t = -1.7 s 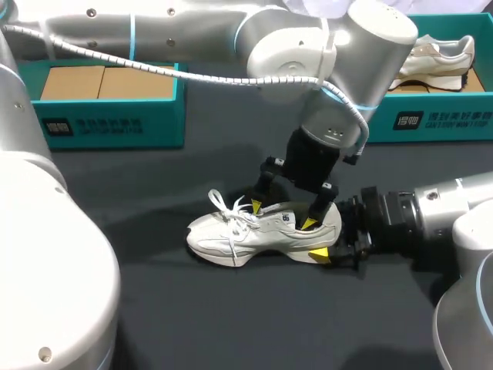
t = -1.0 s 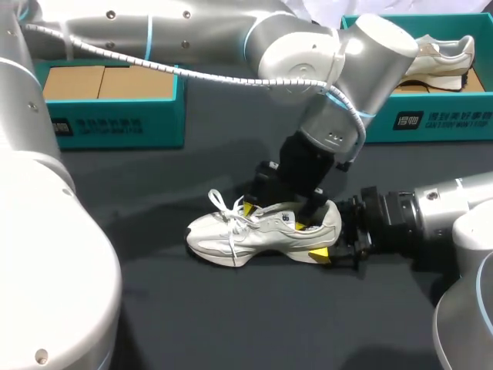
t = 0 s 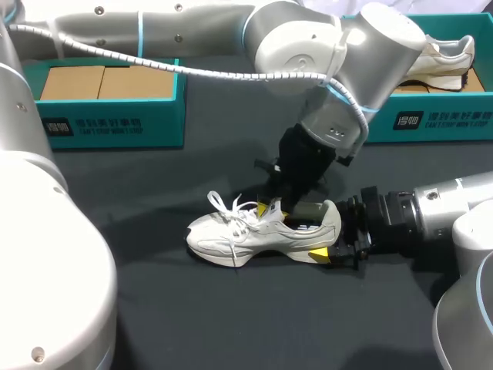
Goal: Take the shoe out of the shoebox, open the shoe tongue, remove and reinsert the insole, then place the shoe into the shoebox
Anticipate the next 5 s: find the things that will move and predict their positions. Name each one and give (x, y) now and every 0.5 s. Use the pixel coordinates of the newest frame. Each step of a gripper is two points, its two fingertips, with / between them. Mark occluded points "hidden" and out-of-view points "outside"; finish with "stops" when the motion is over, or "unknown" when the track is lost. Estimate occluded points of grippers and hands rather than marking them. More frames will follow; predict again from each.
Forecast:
robot's left gripper: (260, 214)/(272, 219) (259, 214)/(261, 215) (230, 214)/(232, 214) (209, 219)/(212, 219) (195, 228)/(213, 226) (186, 234)/(206, 234) (196, 231)/(215, 231) (204, 203)/(225, 204) (238, 176)/(261, 181) (277, 176)/(291, 184) (291, 189)/(291, 189)

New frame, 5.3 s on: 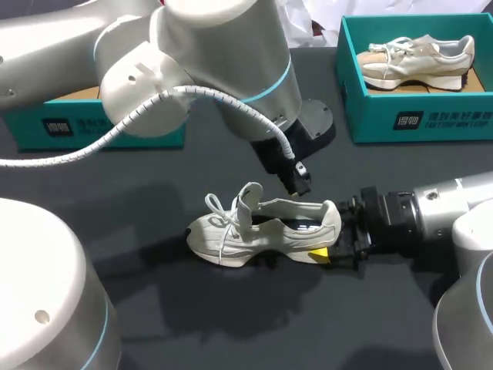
robot's left gripper: (297, 193)/(297, 193) (293, 204)/(293, 204) (299, 212)/(299, 212) (295, 216)/(295, 216) (298, 225)/(298, 225) (289, 238)/(289, 238) (278, 233)/(278, 246) (275, 233)/(274, 250) (275, 239)/(275, 243) (273, 238)/(273, 239) (267, 231)/(268, 232)

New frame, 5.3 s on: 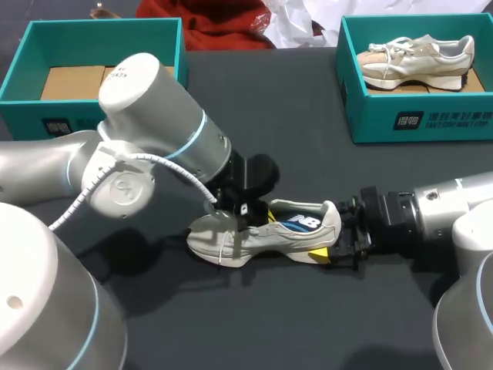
robot's left gripper: (271, 226)/(272, 227) (273, 218)/(273, 218) (271, 213)/(271, 214) (275, 207)/(275, 207) (281, 205)/(282, 217) (293, 204)/(290, 219) (298, 210)/(292, 224) (291, 215)/(286, 230) (293, 220)/(290, 234) (292, 221)/(292, 223) (284, 215)/(284, 217)

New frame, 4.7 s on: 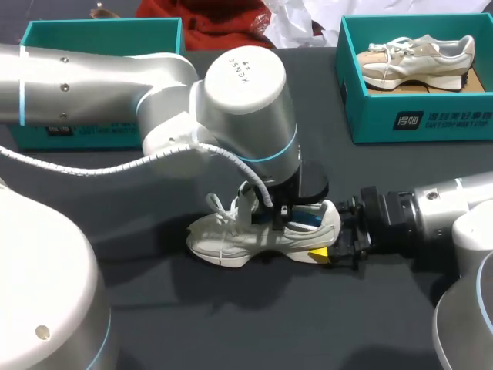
blue insole: (268, 226) (268, 222) (271, 218) (276, 213) (282, 208) (285, 209) (288, 211) stops
robot's left gripper: (288, 218)/(288, 220) (282, 213)/(282, 215) (285, 206)/(286, 208) (296, 198)/(296, 200) (305, 197)/(306, 199) (314, 193)/(315, 195) (320, 190)/(324, 203) (308, 194)/(313, 208) (305, 198)/(309, 213) (310, 198)/(313, 213) (312, 198)/(315, 210)

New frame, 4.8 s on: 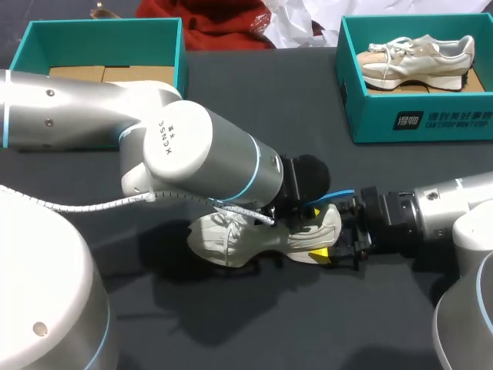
blue insole: (290, 213) (290, 211) (295, 204) (312, 193) (328, 175) (337, 158) (340, 150) (342, 134) (345, 113) (335, 112) (319, 123)
robot's left gripper: (312, 199)/(315, 212) (312, 202)/(314, 207) (319, 199)/(320, 201) (336, 185)/(337, 187) (356, 163)/(356, 165) (360, 147)/(361, 150) (366, 137)/(367, 139) (368, 117)/(369, 119) (369, 95)/(370, 97) (360, 78)/(361, 80) (335, 95)/(336, 97)

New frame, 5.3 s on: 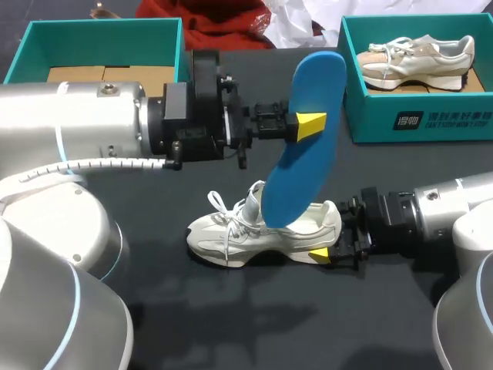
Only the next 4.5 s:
blue insole: (303, 142) (284, 155) (276, 163) (268, 171) (262, 178) stops
robot's left gripper: (324, 118)/(325, 120) (303, 128)/(303, 130) (290, 139)/(291, 141) (279, 148)/(280, 149) (276, 149)/(276, 151) stops
robot's right gripper: (310, 255)/(308, 223) (310, 255)/(308, 223) (310, 255)/(308, 223) (310, 255)/(308, 223) (310, 254)/(308, 223) (316, 255)/(315, 220) (329, 249)/(327, 215) (335, 240)/(333, 205) (330, 233)/(329, 196) (325, 230)/(324, 194)

